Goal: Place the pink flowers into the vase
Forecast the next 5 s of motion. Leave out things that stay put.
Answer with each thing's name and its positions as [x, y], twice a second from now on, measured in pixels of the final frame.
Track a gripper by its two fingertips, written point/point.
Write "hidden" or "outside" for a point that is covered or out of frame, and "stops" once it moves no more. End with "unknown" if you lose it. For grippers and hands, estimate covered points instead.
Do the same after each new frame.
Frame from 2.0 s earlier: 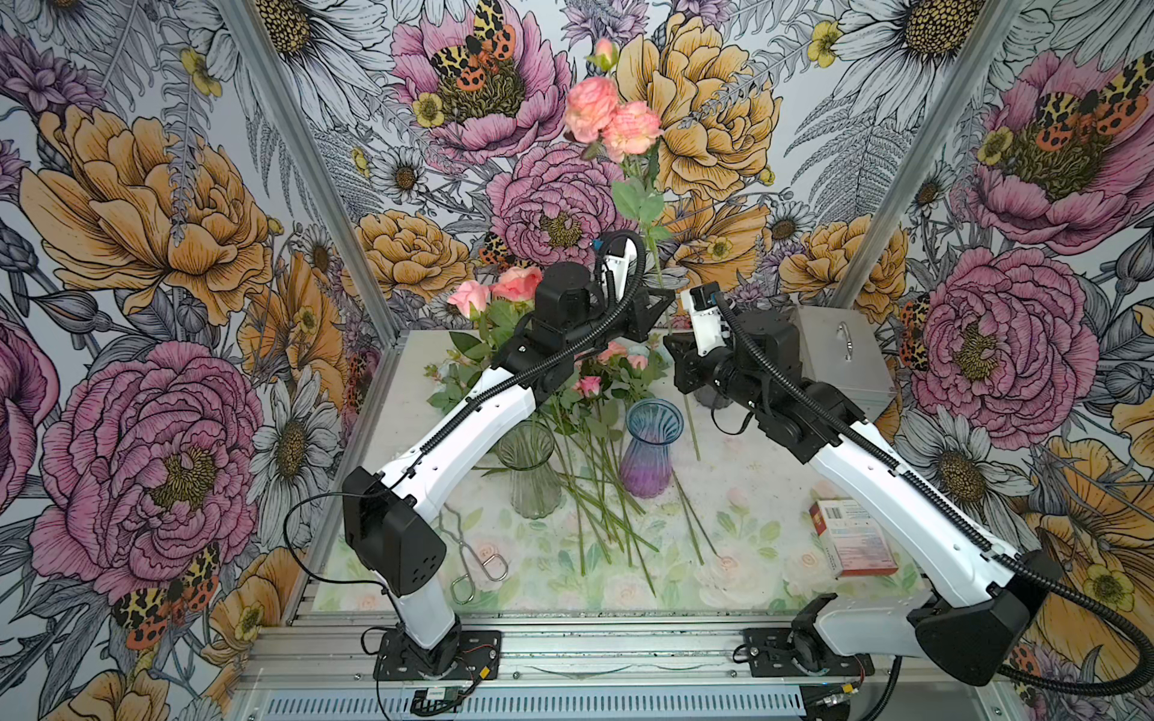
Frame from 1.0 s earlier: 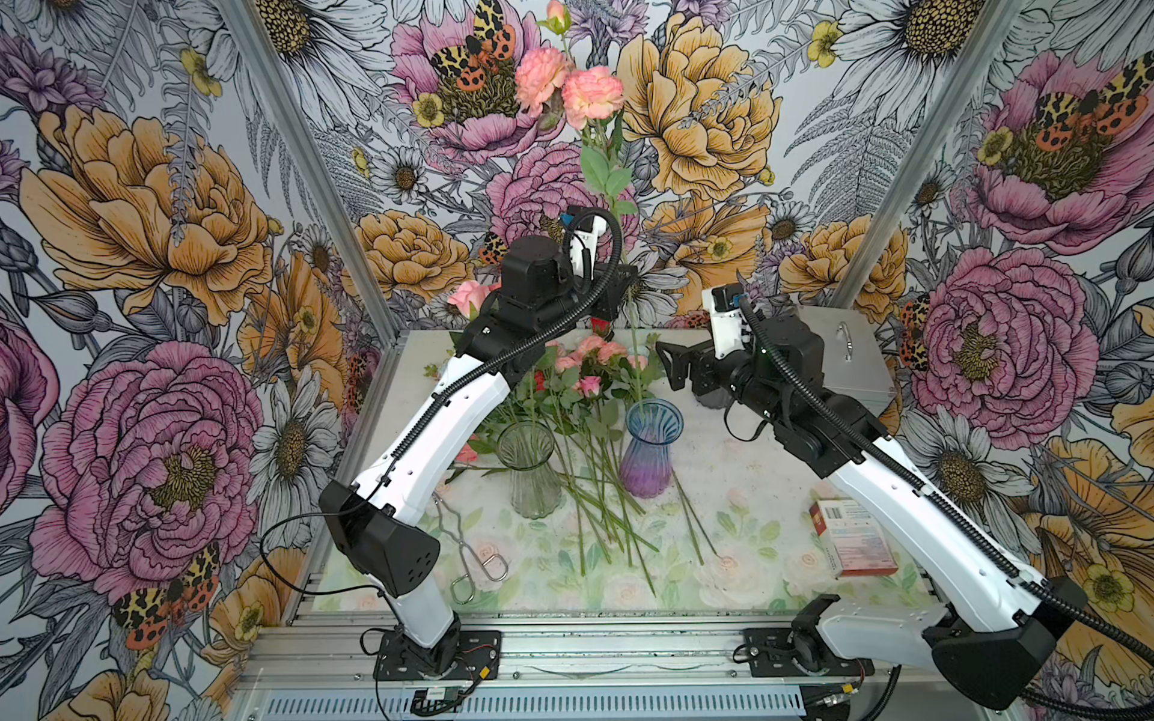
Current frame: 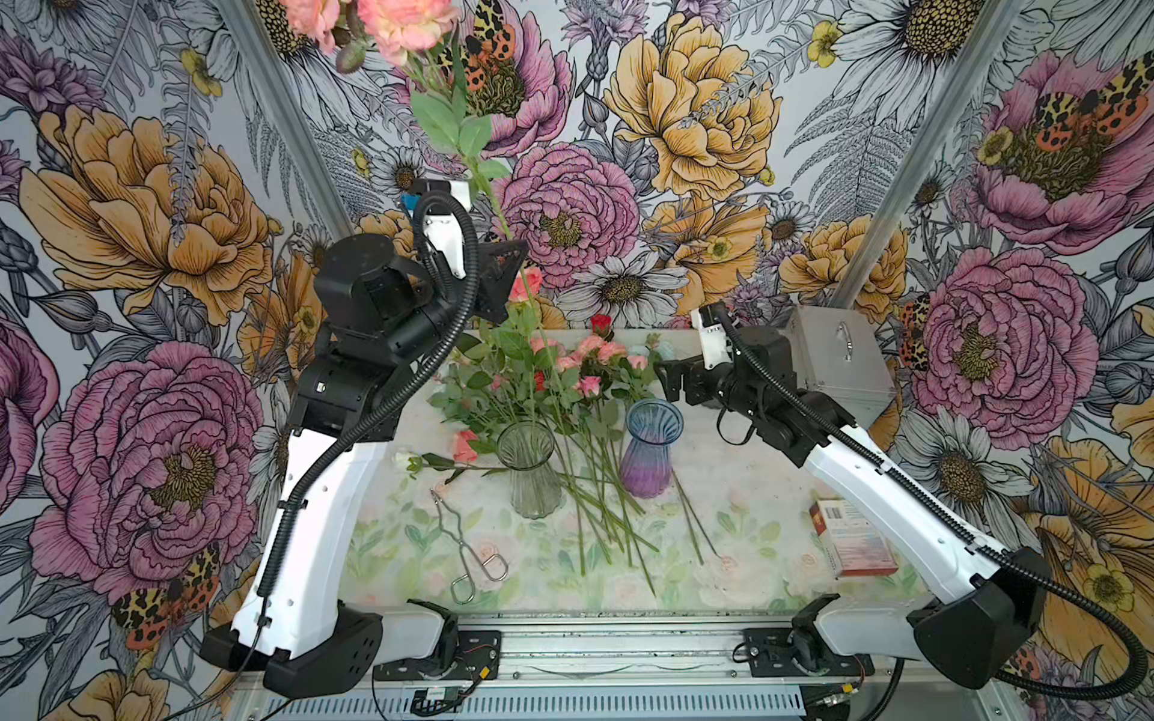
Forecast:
peach-pink spray rose stem: [451, 153] [465, 202] [438, 249] [458, 288] [469, 316] [481, 324] [481, 325] [471, 328] stops
coral pink rose: [523, 360] [523, 360] [523, 360] [523, 360] [523, 360] [530, 360] [536, 361] [542, 363] [554, 366] stops
robot's left gripper: [525, 245]/[527, 246] [505, 307]/[508, 308] [488, 338]/[491, 338] [505, 373]/[507, 374] [514, 393]/[517, 393] [517, 404]/[524, 404] [516, 406]/[532, 405] [505, 409]/[535, 407] [497, 410]/[539, 409] [496, 413]/[542, 414] [511, 393]/[560, 406]
robot's right gripper: [657, 364]/[703, 352] [655, 366]/[699, 355] [657, 381]/[700, 370] [658, 386]/[701, 376] [656, 389]/[698, 379] [655, 389]/[697, 380] [654, 389]/[696, 380] [657, 386]/[699, 378] [663, 364]/[705, 359] [662, 359]/[701, 357] [657, 365]/[693, 366]

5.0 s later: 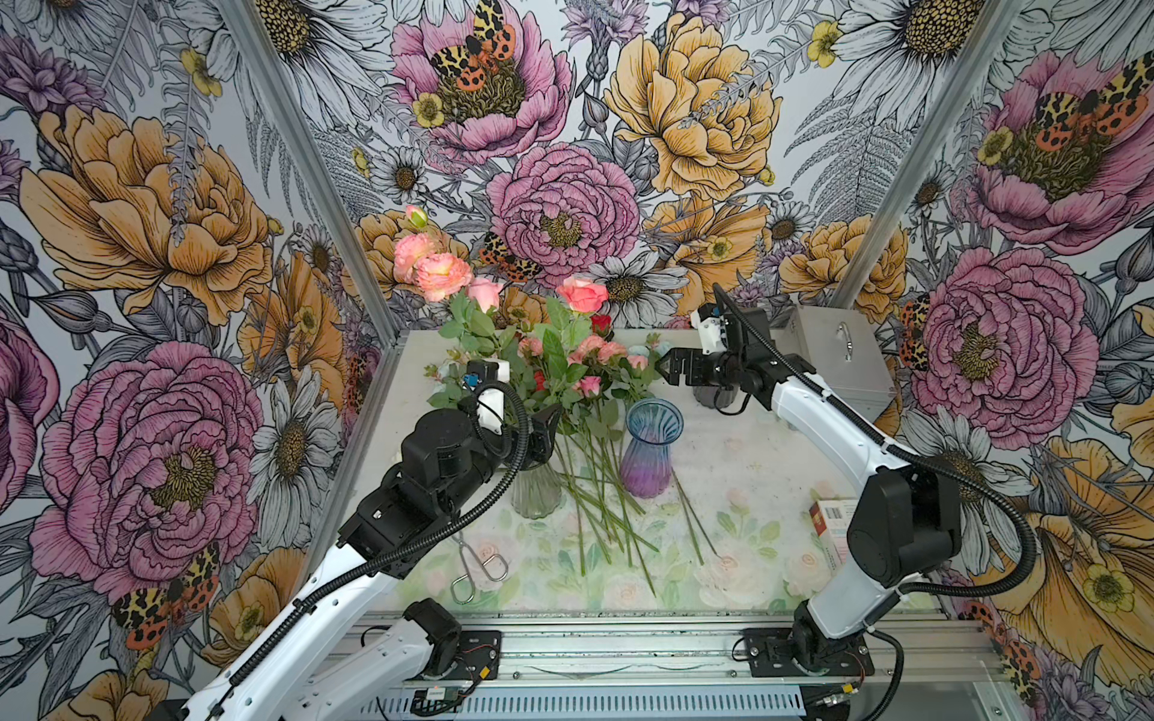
robot's left gripper: [511, 393]/[560, 406] [550, 383]/[597, 408] [586, 350]/[634, 375] [601, 351]/[647, 376] [602, 351]/[648, 377] [601, 350]/[647, 375] [598, 348]/[644, 373] [598, 348]/[643, 373] [605, 347]/[650, 370] [597, 346]/[641, 369] [596, 346]/[640, 369]
robot's right gripper: [657, 365]/[693, 366] [660, 360]/[696, 361] [698, 407]/[737, 411] [690, 499]/[728, 502] [687, 510]/[731, 511] [681, 503]/[726, 504] [692, 490]/[737, 498] [720, 456]/[763, 472] [691, 462]/[728, 466] [689, 462]/[721, 466] [690, 463]/[715, 466]

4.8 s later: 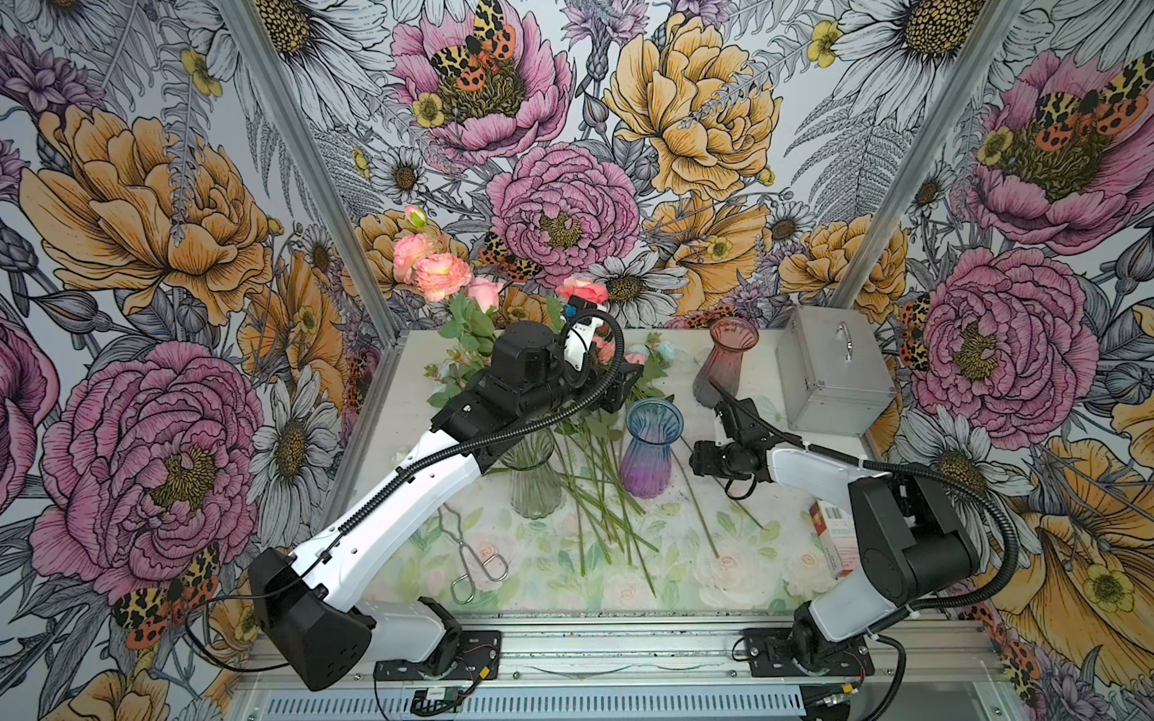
pale pink long-stemmed rosebud: [673, 427] [673, 425] [694, 415] [701, 346] [687, 263] [673, 258] [666, 251] [665, 243] [657, 223] [649, 202] [577, 209]
robot's left gripper: [596, 346]/[640, 369] [600, 348]/[643, 371] [608, 350]/[651, 375] [611, 345]/[654, 367] [654, 296]/[693, 308] [672, 298]/[703, 304] [684, 295]/[707, 299] [693, 296]/[700, 298] [693, 295]/[696, 296] [675, 279]/[677, 280] [608, 266]/[610, 267]
robot's right gripper: [691, 462]/[717, 465] [694, 462]/[707, 463] [702, 448]/[703, 448] [713, 398]/[714, 398] [706, 338]/[707, 338] [683, 339]/[685, 338] [683, 337]/[685, 337] [684, 333]/[685, 332] [676, 343]/[694, 337] [699, 359]/[748, 346] [700, 358]/[746, 355]

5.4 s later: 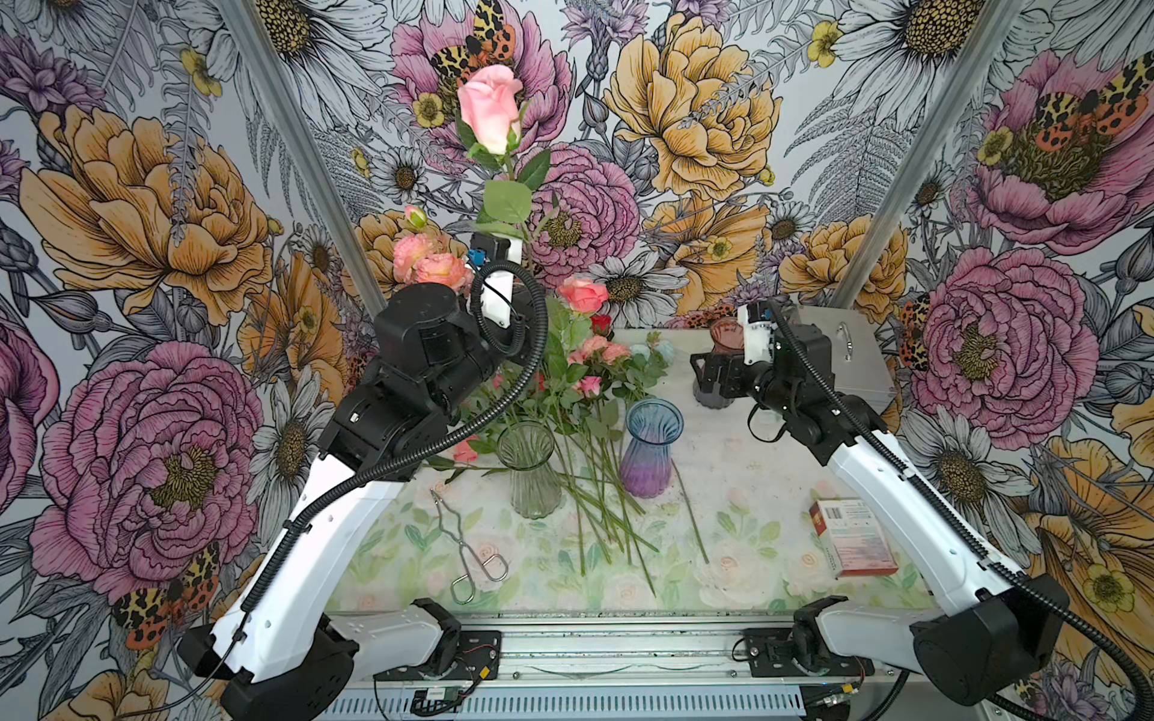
pale pink long-stemmed rosebud: [507, 220] [497, 304] [491, 341] [501, 363] stops
robot's left gripper: [542, 290]/[544, 291] [525, 350]/[527, 350] [522, 373]/[525, 373] [523, 387]/[529, 387] [515, 389]/[538, 389] [506, 392]/[548, 394] [481, 366]/[535, 367] [431, 374]/[474, 353] [462, 427]/[485, 402] [490, 465]/[509, 444] [493, 467]/[512, 450]
robot's right gripper: [692, 358]/[737, 355] [690, 359]/[735, 356] [687, 360]/[730, 358] [682, 363]/[725, 360] [680, 364]/[722, 361] [658, 377]/[699, 367] [609, 390]/[648, 368] [567, 436]/[602, 404] [547, 437]/[584, 411] [542, 434]/[578, 412] [536, 444]/[570, 425]

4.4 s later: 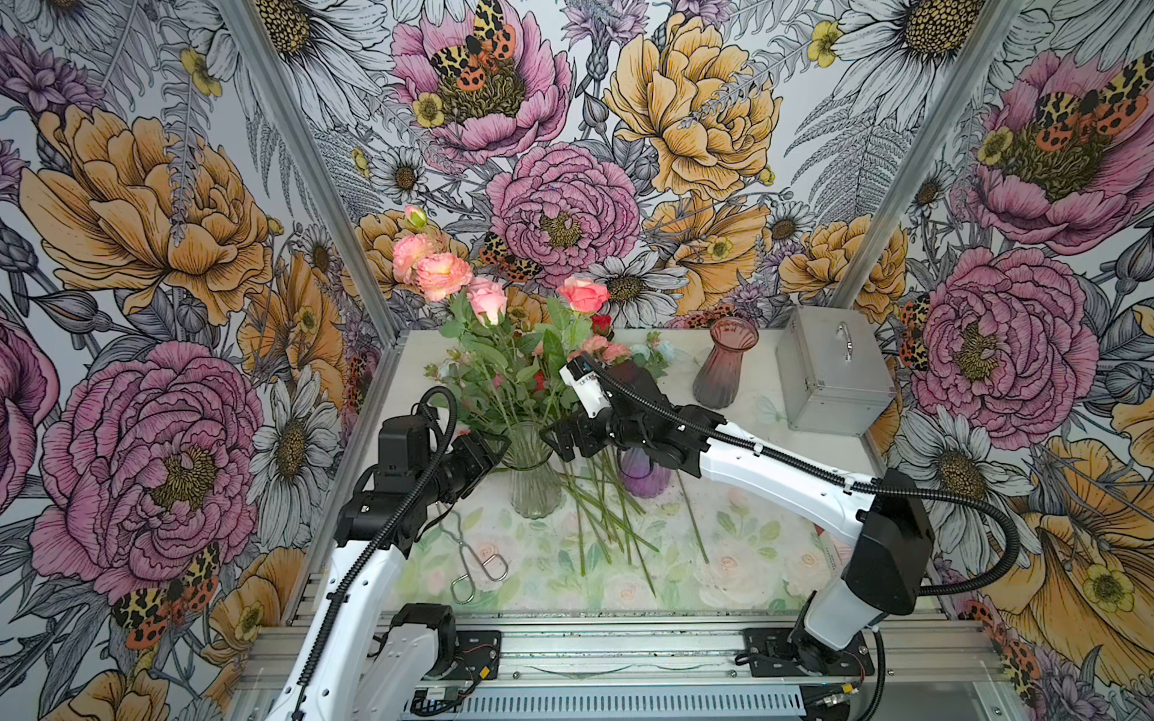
peach-pink spray rose stem: [465, 328] [465, 328] [465, 328] [463, 329] [459, 332] [442, 333] [410, 329] [379, 337] stops
pale pink long-stemmed rosebud: [505, 371] [505, 371] [505, 371] [504, 372] [502, 373] [487, 373] [460, 368] [436, 371] stops
green ribbed glass vase: [530, 469] [530, 469] [531, 469] [532, 468] [533, 467] [523, 467] [499, 461] [482, 463] stops
coral pink rose: [561, 368] [561, 368] [553, 365] [550, 363] [553, 362] [539, 361] [508, 354] [476, 353] stops
robot's left gripper: [489, 462]/[508, 441] [492, 467]/[512, 448] [501, 457]/[516, 445] [504, 447]/[513, 442] [510, 448]/[514, 446] [499, 448]/[503, 446] [473, 444]/[478, 442] [453, 448]/[457, 445] [443, 448]/[455, 440] stops
robot's right gripper: [542, 433]/[579, 411] [537, 442]/[572, 423] [534, 446]/[563, 430] [530, 442]/[551, 432] [532, 438]/[544, 433] [521, 434]/[531, 430] [495, 427]/[505, 422] [474, 427]/[484, 421] [468, 431]/[479, 424] stops

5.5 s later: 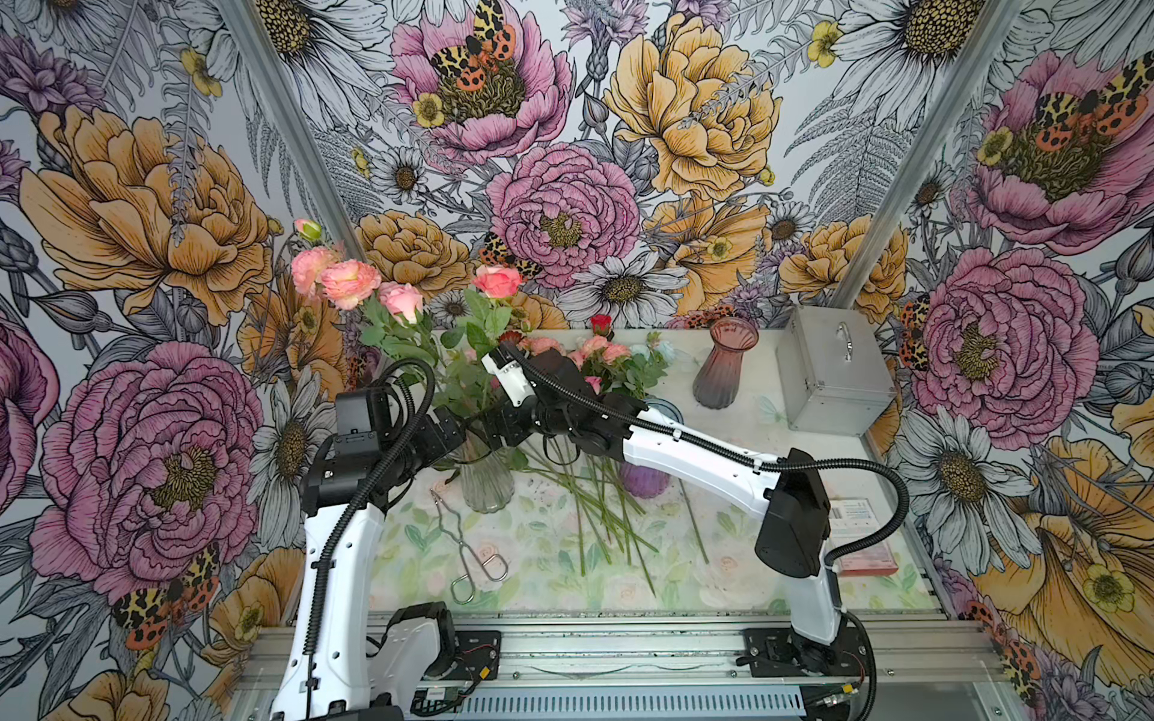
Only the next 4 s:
robot's left gripper: [422, 451]/[464, 423] [418, 440]/[464, 414] [424, 400]/[480, 388] [500, 339]/[556, 348] [462, 308]/[515, 312] [464, 310]/[516, 320] stops
robot's right gripper: [466, 424]/[500, 401] [482, 428]/[521, 400] [544, 386]/[586, 362] [564, 393]/[606, 373] [542, 421]/[576, 403] [536, 427]/[566, 411] [532, 446]/[554, 433] [544, 454]/[558, 446] [550, 454]/[561, 449]

